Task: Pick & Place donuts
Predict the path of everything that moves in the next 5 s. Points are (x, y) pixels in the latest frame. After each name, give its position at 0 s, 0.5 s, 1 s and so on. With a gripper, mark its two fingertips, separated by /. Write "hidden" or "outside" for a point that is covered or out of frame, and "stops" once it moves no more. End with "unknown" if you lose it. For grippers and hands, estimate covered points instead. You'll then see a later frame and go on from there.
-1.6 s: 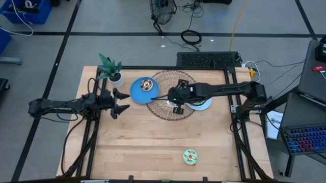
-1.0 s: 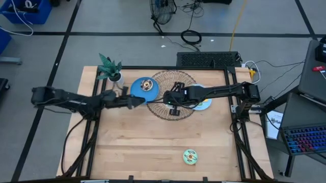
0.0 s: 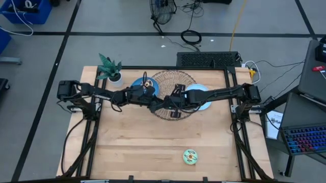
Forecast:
white sprinkled donut: hidden hidden hidden hidden hidden hidden hidden (157, 96) (148, 91) (139, 87) (135, 89)
robot's left gripper: (166, 102)/(168, 105) (166, 102)/(167, 105) (165, 101)/(167, 105) (165, 101)/(167, 104) (166, 102)/(166, 103) (166, 103)/(166, 104) (164, 101)/(164, 102) (156, 95)/(156, 95) (145, 88)/(146, 88) (137, 86)/(138, 87) (134, 89)/(135, 89)
robot's right gripper: (173, 99)/(173, 98) (173, 100)/(174, 99) (172, 100)/(172, 99) (170, 99)/(170, 98) (168, 99)/(169, 98) (168, 101)/(170, 96) (176, 98)/(180, 89) (188, 96)/(192, 87) (195, 96)/(199, 87) (205, 100)/(207, 91) (205, 105)/(206, 97)

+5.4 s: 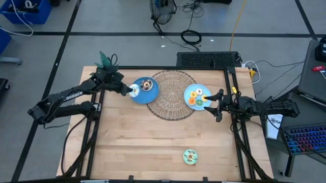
white sprinkled donut: (133, 90) (135, 91) (142, 91) (147, 92) (147, 94) stops
robot's left gripper: (132, 89)/(133, 90) (135, 90)/(136, 91) (145, 93)/(145, 94) (146, 91)/(147, 91) (146, 91)/(149, 93) (147, 92)/(149, 95) (149, 98)/(149, 103) (145, 95)/(146, 103) (143, 96)/(144, 103) (145, 95)/(145, 102) (146, 98)/(146, 98)

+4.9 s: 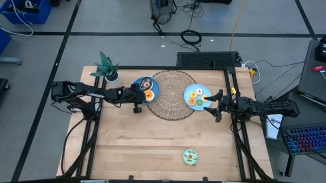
white sprinkled donut: (148, 96) (144, 94) (141, 94) (143, 93) (148, 91) (150, 91) (150, 93) (150, 93) (149, 90) (148, 90) (147, 92)
robot's left gripper: (146, 98)/(146, 98) (145, 96)/(145, 96) (140, 98)/(140, 98) (140, 95)/(140, 95) (145, 91)/(145, 91) (146, 93)/(146, 93) (146, 96)/(146, 96) (146, 95)/(146, 96) (144, 90)/(144, 90) (139, 83)/(138, 83) (139, 81)/(139, 81)
robot's right gripper: (204, 106)/(205, 98) (204, 106)/(205, 98) (204, 106)/(205, 98) (204, 105)/(205, 97) (208, 92)/(210, 86) (171, 92)/(175, 84) (154, 92)/(156, 83) (151, 91)/(153, 85) (152, 91)/(152, 90) (151, 87)/(151, 87) (154, 75)/(154, 75)

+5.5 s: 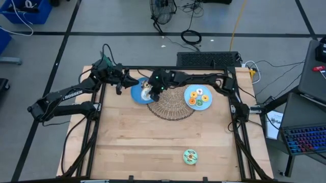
mint green donut: (190, 157) (190, 157) (190, 157) (190, 157) (190, 157) (190, 157) (190, 157) (190, 157) (185, 147) (178, 134) (171, 121)
robot's left gripper: (140, 82)/(139, 83) (140, 83)/(140, 83) (140, 83)/(140, 84) (140, 84)/(140, 84) (140, 84)/(140, 85) (140, 83)/(140, 83) (142, 84)/(142, 84) (143, 83)/(143, 84) (143, 83)/(143, 83) (143, 84)/(143, 84) (149, 98)/(149, 99)
robot's right gripper: (149, 92)/(149, 92) (152, 95)/(152, 95) (150, 97)/(152, 93) (150, 92)/(152, 86) (171, 131)/(171, 122) (182, 158)/(182, 150) (189, 154)/(190, 147) (191, 155)/(192, 148) (189, 151)/(190, 148) (183, 138)/(183, 138) (173, 117)/(173, 117)

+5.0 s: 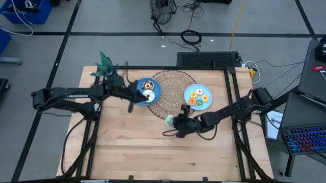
mint green donut: (171, 121) (169, 110) (167, 99) (165, 97) (165, 98) (164, 96) (162, 94) (160, 92) (152, 91) (143, 90) (137, 90)
robot's left gripper: (149, 98)/(149, 99) (154, 98)/(154, 105) (159, 96)/(160, 102) (162, 95)/(163, 101) (163, 95)/(164, 100) (163, 97)/(164, 98) (163, 98)/(163, 98) (161, 94)/(161, 94) (144, 87)/(144, 87) (135, 85)/(135, 85) (137, 88)/(137, 88)
robot's right gripper: (173, 117)/(173, 117) (174, 97)/(174, 97) (170, 93)/(171, 93) (169, 94)/(169, 93) (169, 94)/(169, 93) (167, 95)/(167, 94) (166, 96)/(167, 95) (169, 98)/(174, 91) (172, 100)/(178, 94) stops

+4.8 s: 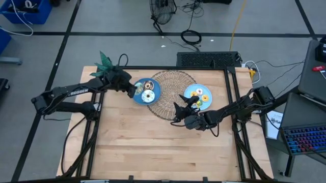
robot's left gripper: (138, 87)/(138, 87) (138, 90)/(138, 90) (136, 90)/(137, 90) (136, 88)/(138, 90) (135, 85)/(139, 88) (134, 72)/(136, 77) (115, 74)/(118, 81) (122, 86)/(123, 93) (124, 91)/(125, 98) (125, 92)/(127, 99) (127, 94)/(128, 101)
robot's right gripper: (175, 101)/(180, 95) (175, 101)/(180, 95) (175, 101)/(180, 95) (175, 101)/(180, 95) (175, 101)/(180, 95) (176, 104)/(181, 97) (199, 108)/(206, 100) (203, 117)/(204, 107) (202, 114)/(202, 106) (202, 109)/(202, 101) (202, 111)/(201, 103)

